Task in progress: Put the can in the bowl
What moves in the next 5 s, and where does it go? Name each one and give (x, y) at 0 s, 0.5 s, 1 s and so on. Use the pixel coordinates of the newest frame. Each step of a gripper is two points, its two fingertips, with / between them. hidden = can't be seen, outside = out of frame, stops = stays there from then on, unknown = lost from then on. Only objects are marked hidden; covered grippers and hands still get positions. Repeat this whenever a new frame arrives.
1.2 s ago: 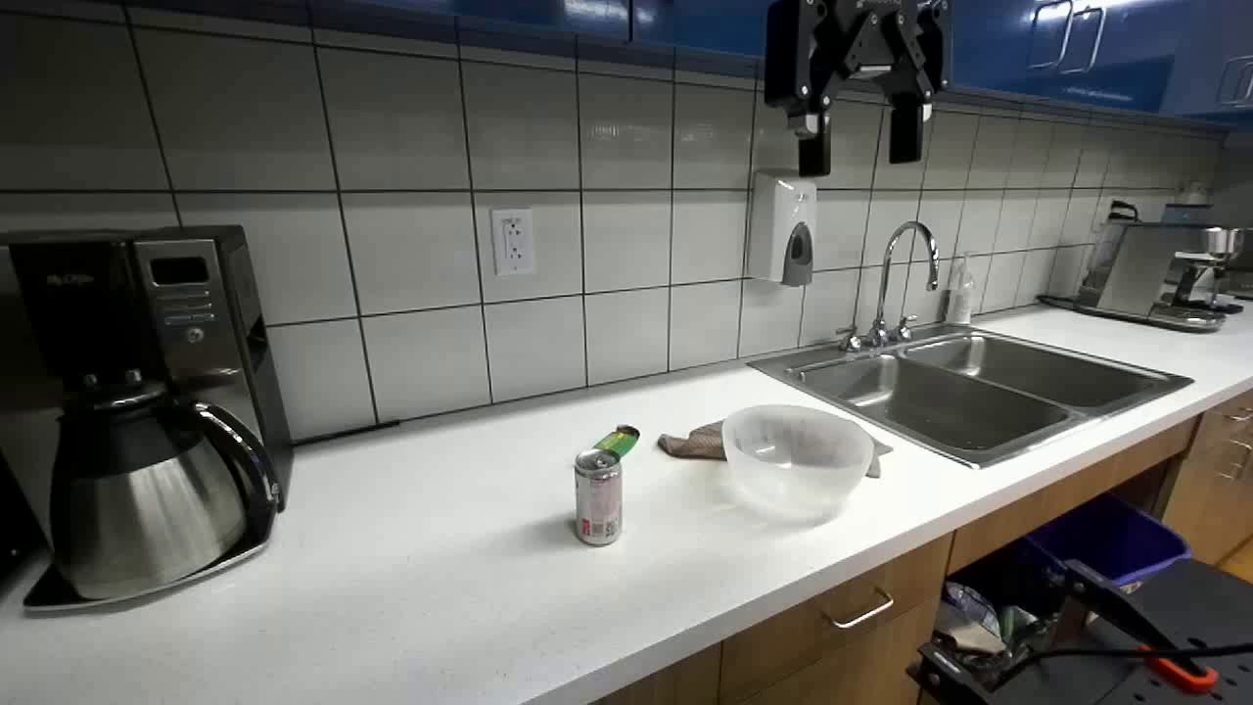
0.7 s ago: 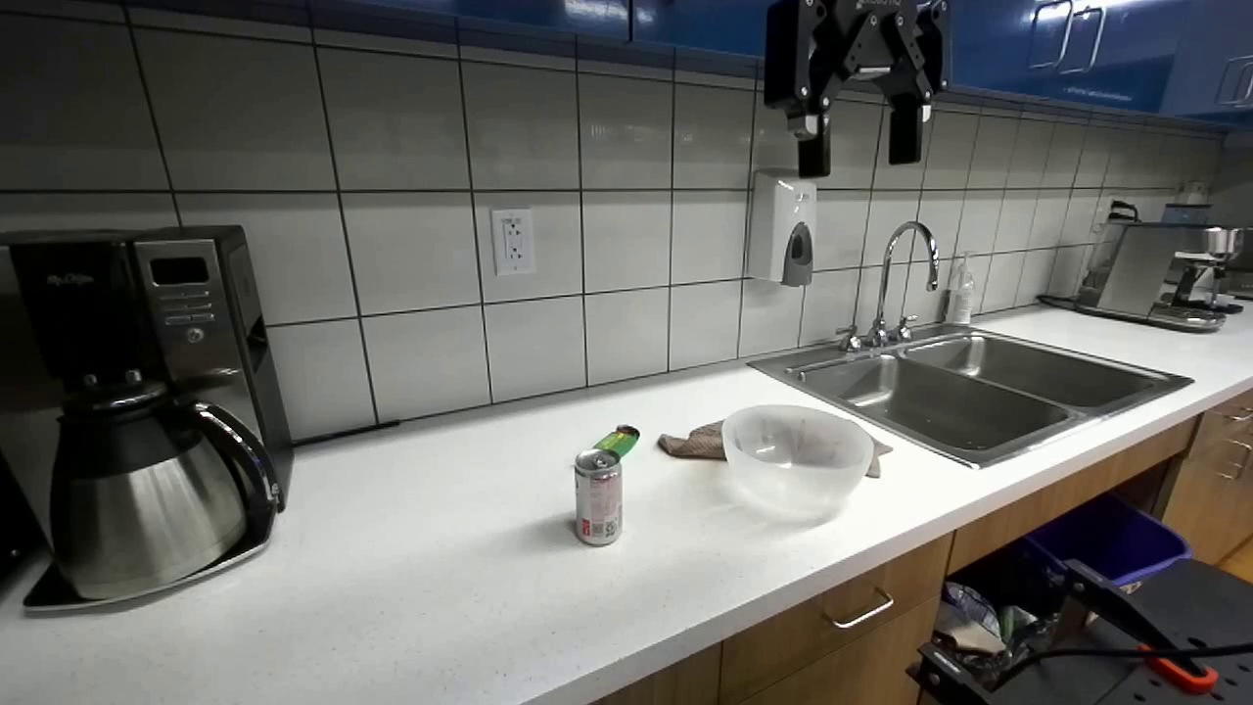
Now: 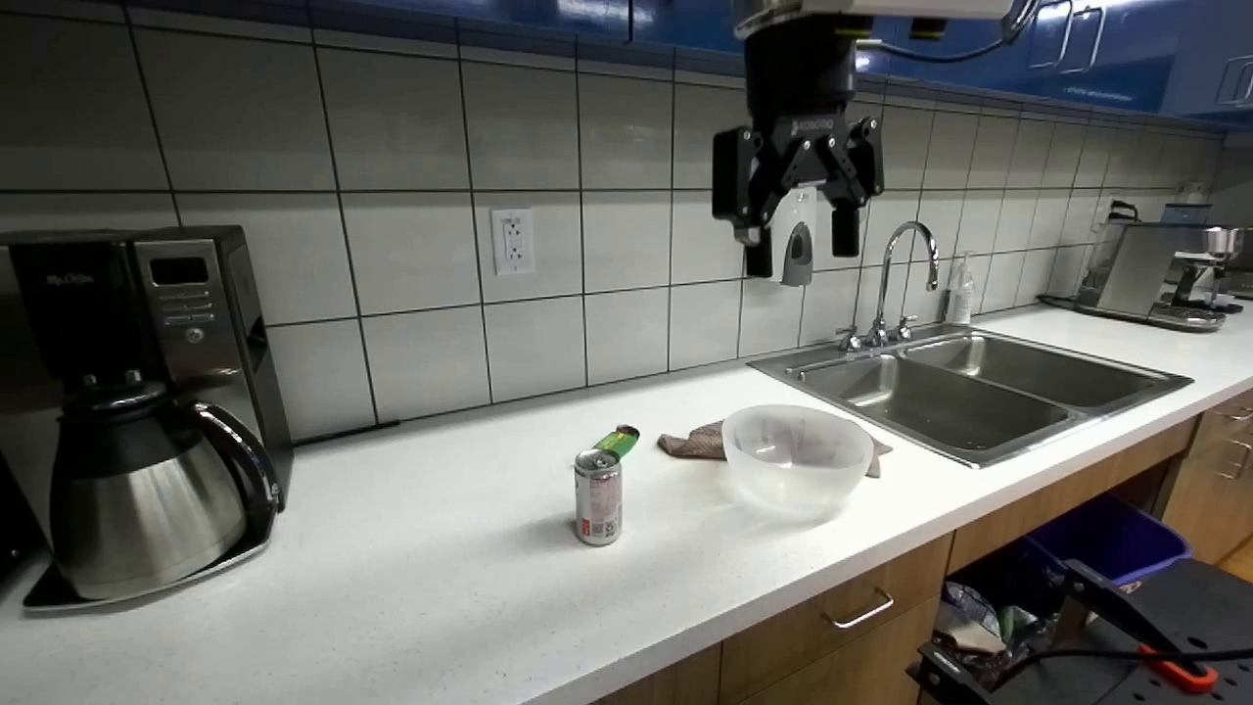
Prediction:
silver soda can: (597, 497) (597, 497) (597, 497) (597, 497) (597, 497) (597, 497) (597, 497) (597, 497) (599, 496) (604, 463) (644, 412)
gripper: (837, 256)/(763, 275) (781, 343)/(707, 369) (718, 381)/(650, 407) (665, 419)/(599, 441) (626, 438)/(562, 461) (621, 454)/(559, 478) (625, 467)/(563, 493) (630, 478)/(568, 505) (621, 488)/(579, 506) (624, 459)/(581, 476) (664, 408)/(620, 424)

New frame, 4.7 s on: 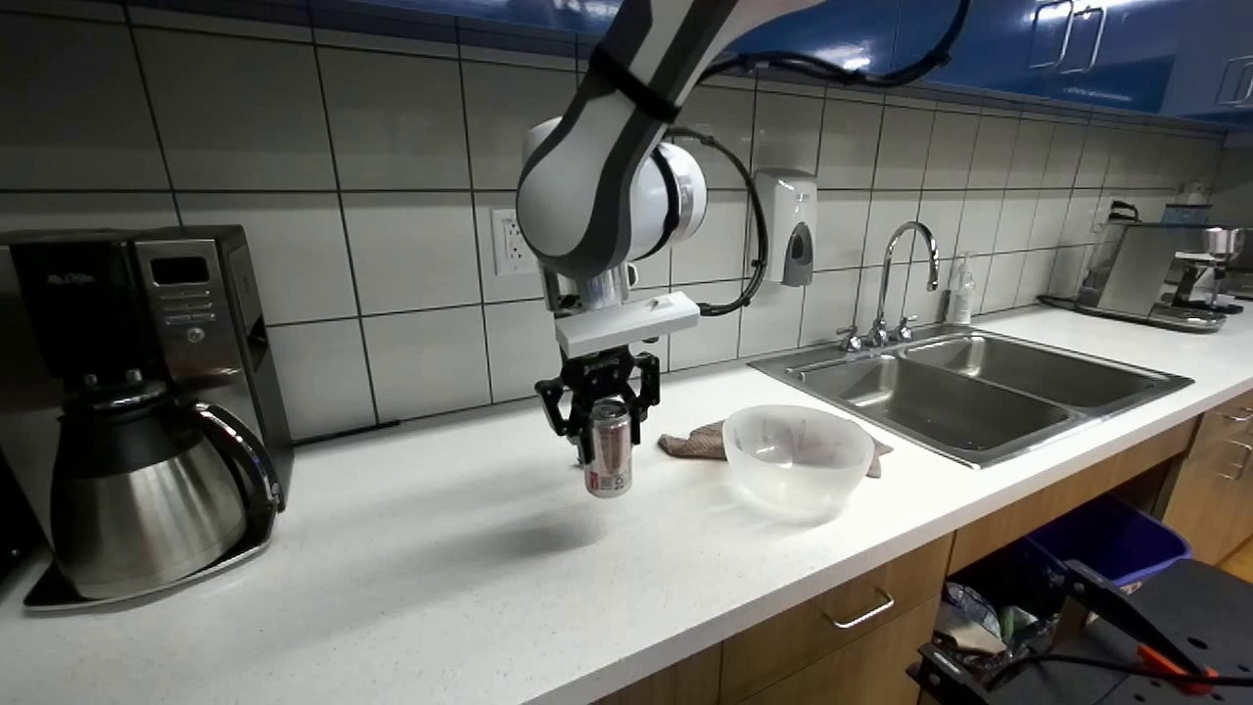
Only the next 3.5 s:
silver soda can: (607, 448) (662, 393) (739, 350) (810, 361) (821, 406) (777, 442) (763, 451) (757, 454)
gripper: (632, 441)/(589, 458) (684, 389)/(639, 403) (764, 343)/(719, 353) (838, 355)/(793, 362) (849, 406)/(807, 413) (799, 446)/(761, 454) (779, 446)/(741, 453) (792, 442)/(736, 454)

